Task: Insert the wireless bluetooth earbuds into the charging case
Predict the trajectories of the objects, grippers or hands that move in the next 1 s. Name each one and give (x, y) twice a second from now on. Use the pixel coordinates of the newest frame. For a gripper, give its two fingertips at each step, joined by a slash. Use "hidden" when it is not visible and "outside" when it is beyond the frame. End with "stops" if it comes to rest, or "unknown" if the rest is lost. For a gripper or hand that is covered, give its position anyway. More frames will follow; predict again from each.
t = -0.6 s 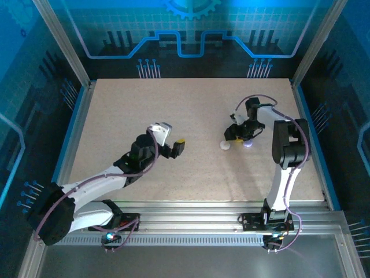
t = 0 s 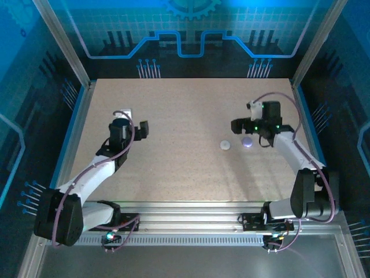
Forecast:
robot's left gripper: (121, 123)/(143, 122) (114, 136)/(134, 134) (115, 132)/(134, 129)
robot's right gripper: (234, 123)/(252, 121) (239, 135)/(258, 132) (236, 133)/(254, 128)

